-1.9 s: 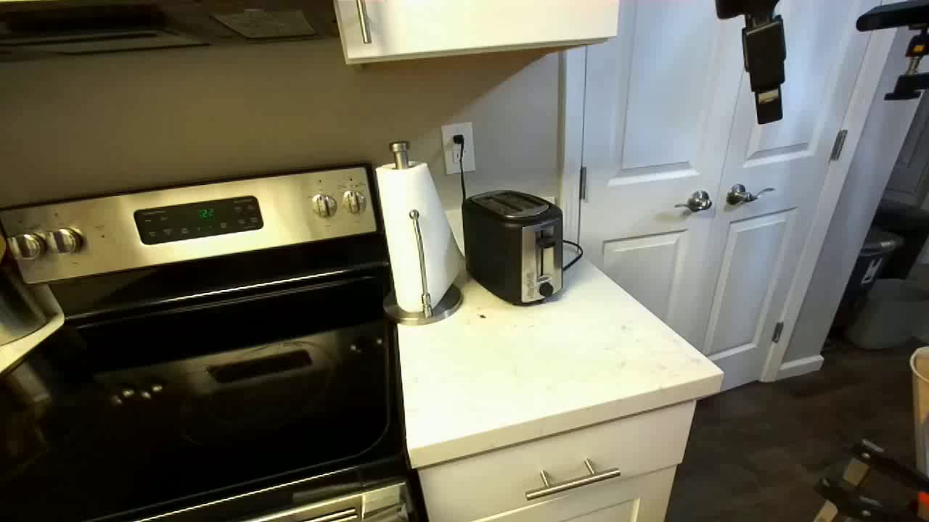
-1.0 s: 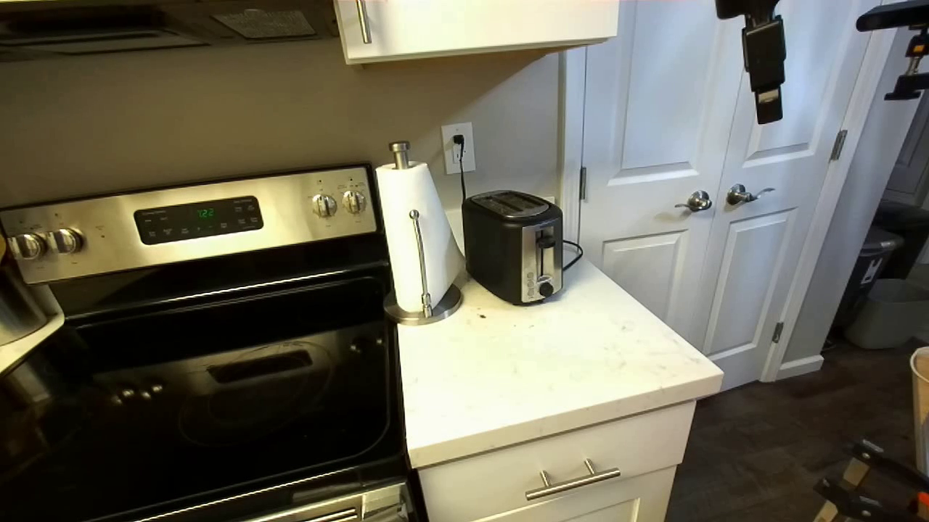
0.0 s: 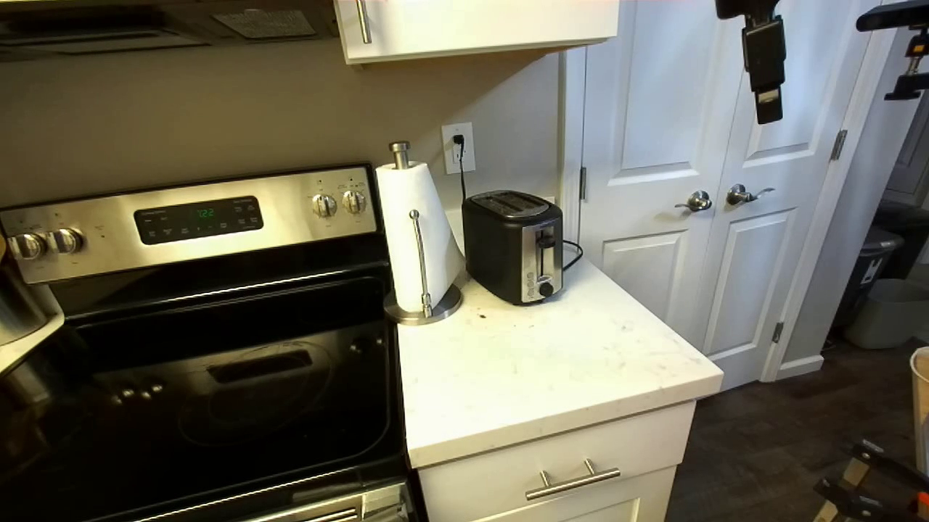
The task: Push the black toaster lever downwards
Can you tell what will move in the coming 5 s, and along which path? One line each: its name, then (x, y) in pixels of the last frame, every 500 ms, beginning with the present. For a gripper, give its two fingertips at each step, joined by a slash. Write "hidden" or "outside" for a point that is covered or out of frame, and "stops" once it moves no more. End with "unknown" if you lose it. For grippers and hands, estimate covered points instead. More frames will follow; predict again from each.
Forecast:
gripper: (768, 95)/(769, 120) (768, 95)/(769, 120) (768, 96)/(769, 120) (740, 92)/(732, 115) (689, 107)/(678, 117) (605, 153)/(602, 155) (569, 191)/(569, 191) (569, 212)/(569, 212) (570, 229)/(570, 229) stops

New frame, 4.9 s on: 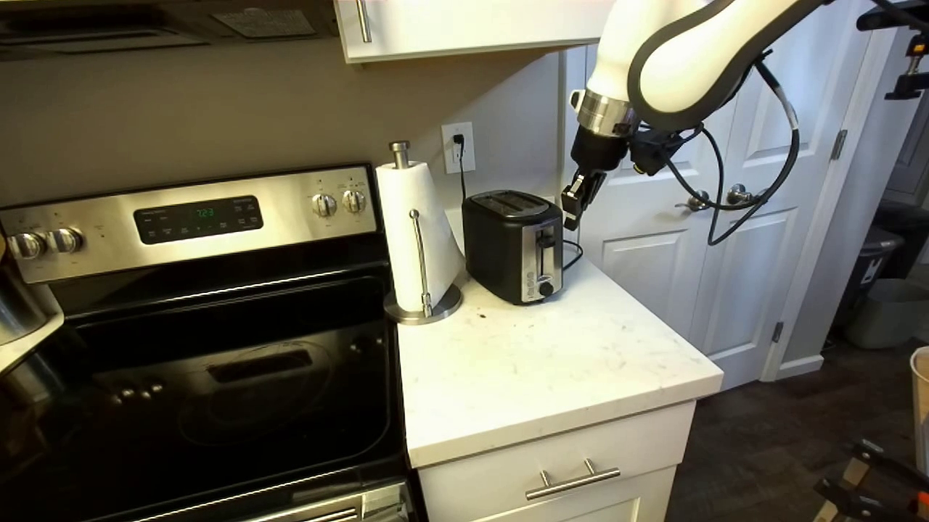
gripper: (571, 228)/(571, 228) (571, 228)/(571, 228) (571, 228)/(571, 228) (571, 228)/(571, 228) (570, 228)/(569, 228) (556, 229)/(556, 229) (546, 241)/(546, 241) (544, 242)/(544, 242) stops

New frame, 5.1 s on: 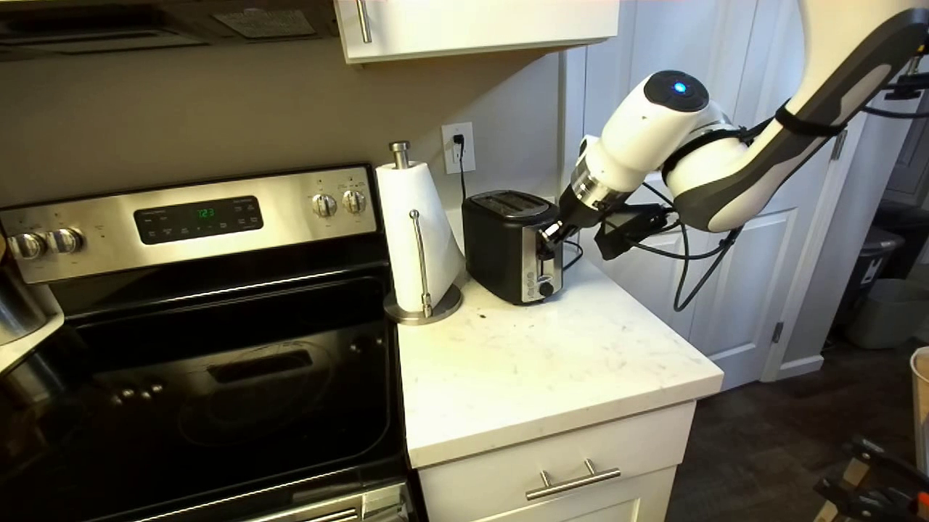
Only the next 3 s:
black toaster lever: (546, 255) (546, 269) (546, 274) (546, 274) (543, 275) stops
gripper: (548, 249)/(548, 249) (548, 267)/(548, 267) (544, 270)/(544, 270) (545, 271)/(545, 271) (546, 268)/(545, 268) (540, 256)/(540, 256) (532, 270)/(531, 270)

